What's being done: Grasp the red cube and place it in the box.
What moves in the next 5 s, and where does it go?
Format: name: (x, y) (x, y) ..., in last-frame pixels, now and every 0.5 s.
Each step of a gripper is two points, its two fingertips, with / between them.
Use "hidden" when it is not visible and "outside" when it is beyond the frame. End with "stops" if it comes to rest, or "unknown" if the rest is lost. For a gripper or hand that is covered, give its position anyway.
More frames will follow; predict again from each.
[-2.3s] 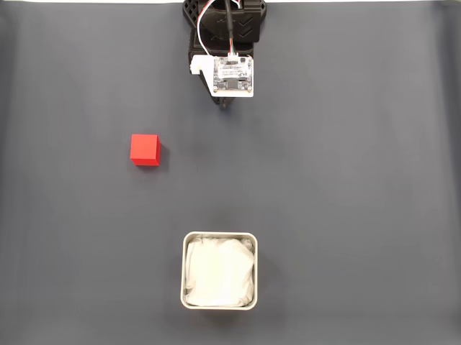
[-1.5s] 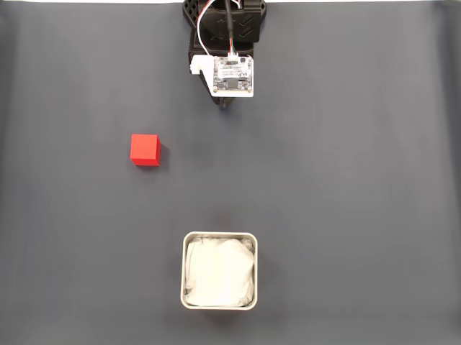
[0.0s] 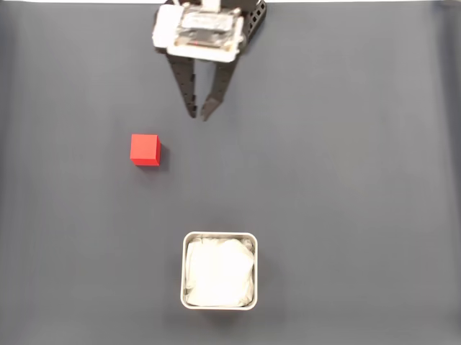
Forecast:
black robot gripper: (194, 117)/(204, 120) (157, 116)/(165, 121) (135, 114)/(147, 123) (126, 114)/(148, 130) (124, 121)/(161, 142) (124, 127)/(171, 150) (127, 132)/(179, 156) (130, 134)/(181, 157) (130, 138)/(182, 159) (130, 142)/(183, 162) (130, 145)/(184, 165)

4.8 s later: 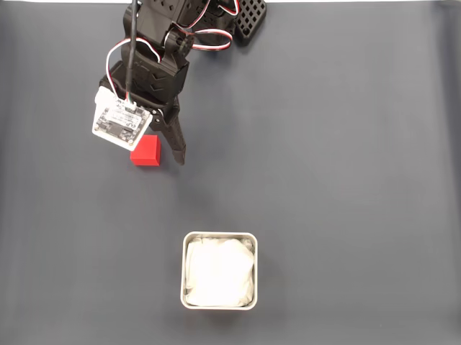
red cube: (145, 149) (145, 149) (147, 152) (150, 153) (150, 154) (150, 153) (149, 155) (147, 169) (161, 186) (175, 203) (205, 225)
black robot gripper: (130, 144)/(183, 165) (130, 146)/(184, 165) (134, 147)/(189, 166) (137, 148)/(192, 166) (138, 149)/(183, 165) (138, 149)/(165, 162) (136, 152)/(164, 165) (135, 167)/(166, 178) (147, 185)/(181, 194) (158, 203)/(197, 211) (185, 225)/(226, 231)

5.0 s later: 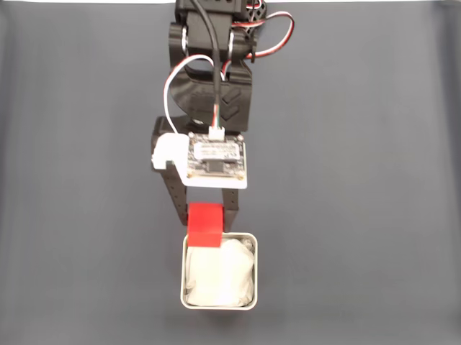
red cube: (205, 225) (220, 245) (225, 258) (226, 266) (226, 269) (227, 270) (220, 266) (211, 260) stops
black robot gripper: (185, 225)/(226, 231) (200, 246)/(241, 252) (206, 259)/(246, 264) (207, 267)/(246, 270) (208, 269)/(254, 266) (208, 269)/(267, 255) (208, 270)/(282, 257) (207, 272)/(297, 262) (207, 272)/(252, 270) (210, 240)/(226, 242) (219, 160)/(229, 162)

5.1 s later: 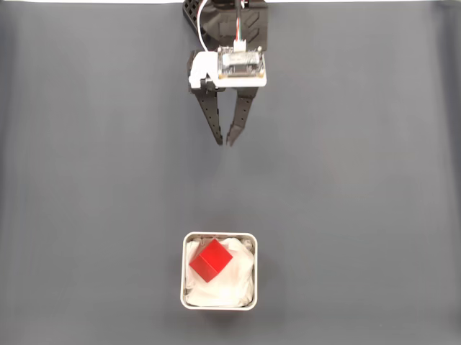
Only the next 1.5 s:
black robot gripper: (220, 144)/(230, 146) (223, 107)/(227, 109) stops

